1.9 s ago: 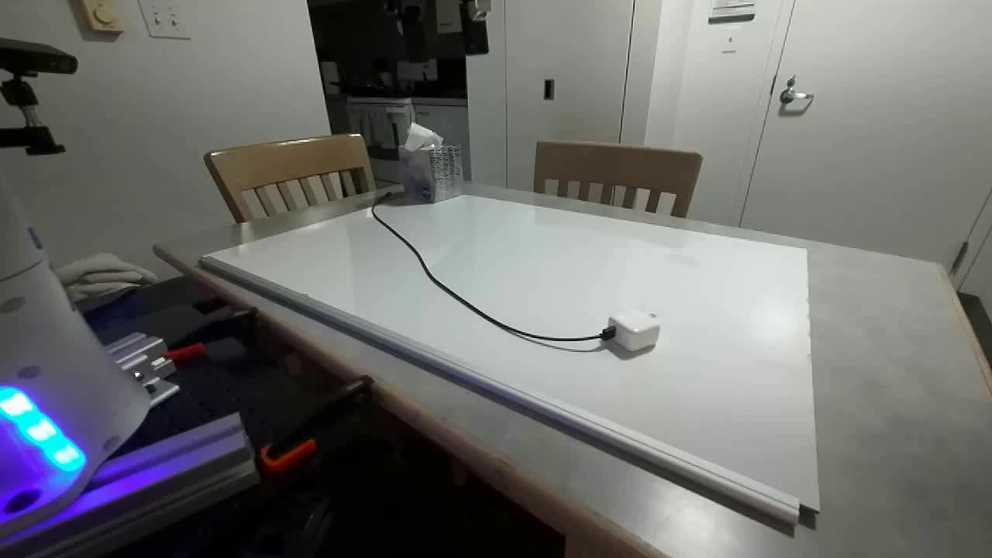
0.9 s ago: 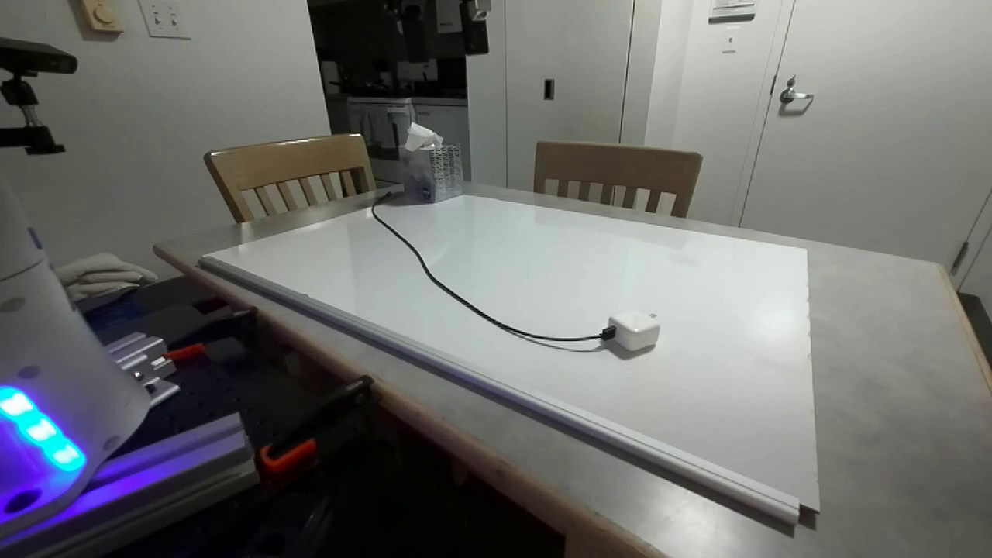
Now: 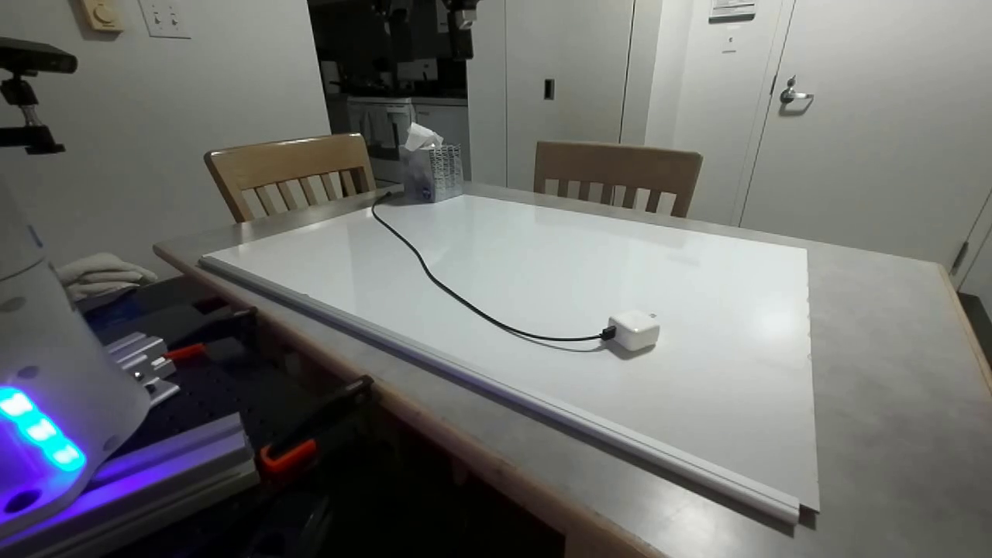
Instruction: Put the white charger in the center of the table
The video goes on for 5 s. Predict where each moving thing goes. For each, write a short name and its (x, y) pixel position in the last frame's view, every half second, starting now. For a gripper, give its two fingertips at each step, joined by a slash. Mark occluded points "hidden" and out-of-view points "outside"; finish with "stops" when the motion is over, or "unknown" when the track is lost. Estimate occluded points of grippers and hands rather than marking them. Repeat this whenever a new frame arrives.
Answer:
gripper: (464, 57)/(409, 61) (459, 75)/(400, 72) (484, 94)/(422, 92) (480, 90)/(419, 89) (492, 96)/(435, 97) (496, 104)/(443, 105) (489, 99)/(438, 101) (467, 100)/(422, 100) (460, 102)/(419, 100) (432, 102)/(387, 95) (405, 107)/(360, 99)

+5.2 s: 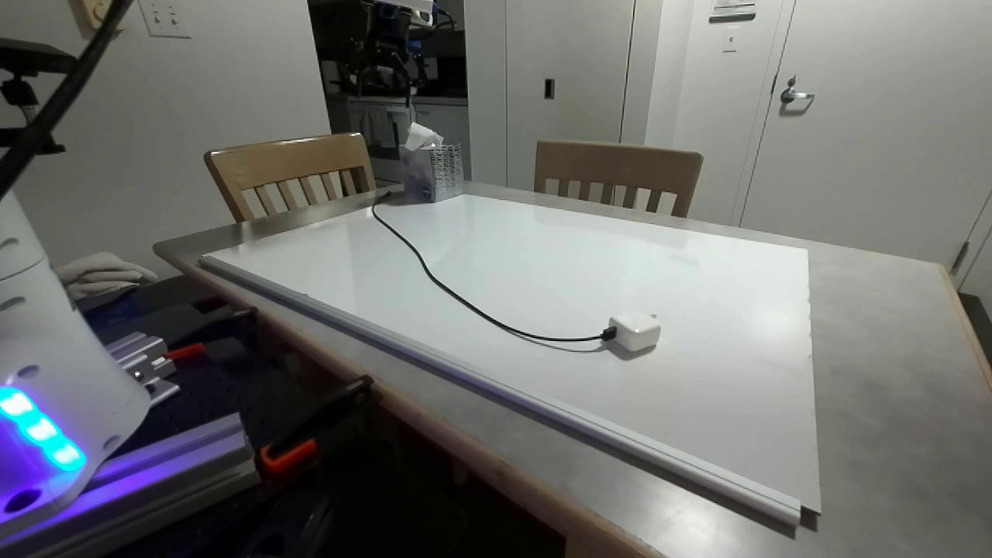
gripper: (406, 107)/(362, 99) (404, 109)/(360, 107) (398, 116)/(358, 124) (400, 129)/(363, 135) (396, 137)/(359, 140) (395, 138)/(359, 141) (391, 147)/(354, 150) (389, 160)/(353, 163) (382, 171)/(347, 171) (378, 184)/(342, 184) (392, 188)/(357, 192)

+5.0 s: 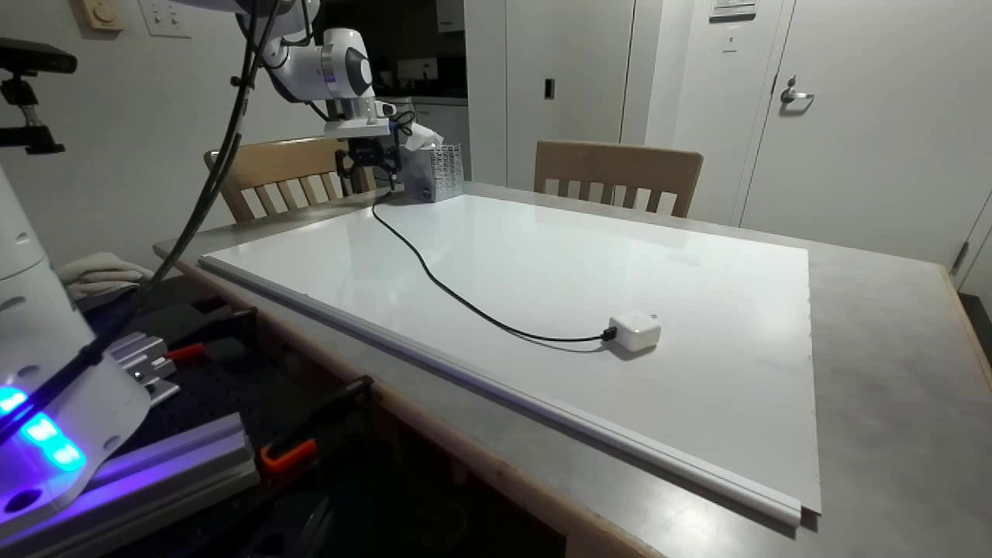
gripper: (392, 188)/(357, 192) (395, 191)/(362, 195) (396, 194)/(366, 198) (395, 195)/(371, 198) (388, 196)/(377, 197) (387, 196)/(375, 198) (377, 197)/(376, 197) (372, 197)/(371, 197) (369, 188)/(367, 188) (368, 178)/(367, 178) (365, 179)/(364, 179)

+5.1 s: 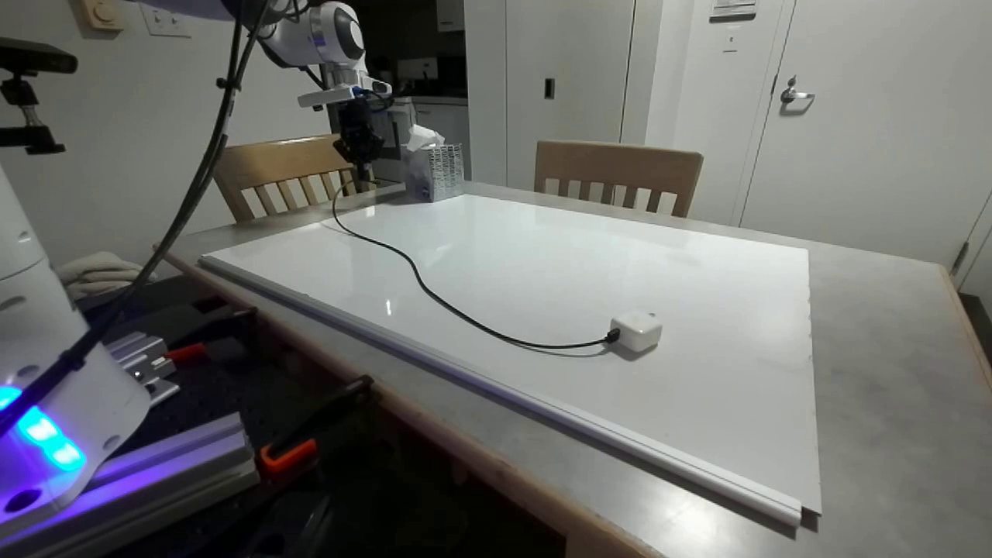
black charger cable: (448, 291) (446, 291) (444, 291) (435, 291) (428, 290) (426, 290) (424, 291) (424, 291) (427, 290) stops
gripper: (366, 180)/(365, 180) (368, 181)/(367, 181) (366, 185)/(365, 185) (357, 203)/(357, 203) (355, 210)/(355, 210) (366, 215)/(367, 215) (385, 223)/(385, 224) (387, 224)/(387, 225) (412, 224)/(413, 224) (442, 228)/(443, 228) (440, 231)/(441, 231)

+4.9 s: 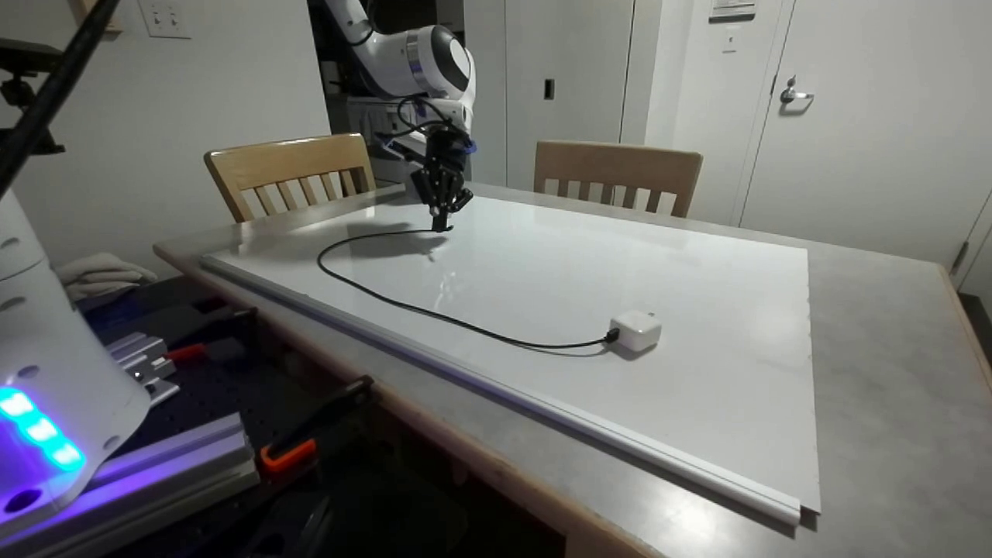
black charger cable: (431, 293) (442, 293) (451, 293) stops
gripper: (440, 230)/(441, 231) (453, 231)/(454, 231) (481, 230)/(483, 230) (473, 233)/(475, 234) (476, 223)/(485, 226) (441, 213)/(469, 224) (431, 206)/(479, 221) (433, 203)/(484, 218) (472, 202)/(527, 213) (482, 217)/(533, 222) (505, 239)/(558, 241)

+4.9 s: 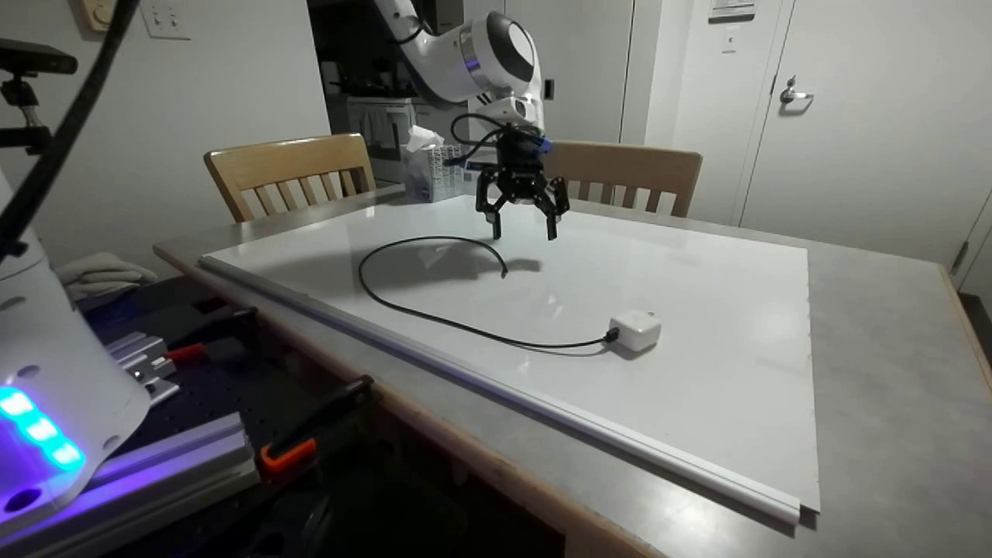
gripper: (501, 238)/(551, 238) (511, 236)/(567, 237) (536, 241)/(597, 236) (554, 241)/(619, 235) (561, 244)/(628, 238) (566, 262)/(638, 262) (574, 269)/(646, 267) (583, 274)/(657, 273) (614, 305)/(694, 301) (616, 316)/(697, 312) (626, 311)/(710, 317)

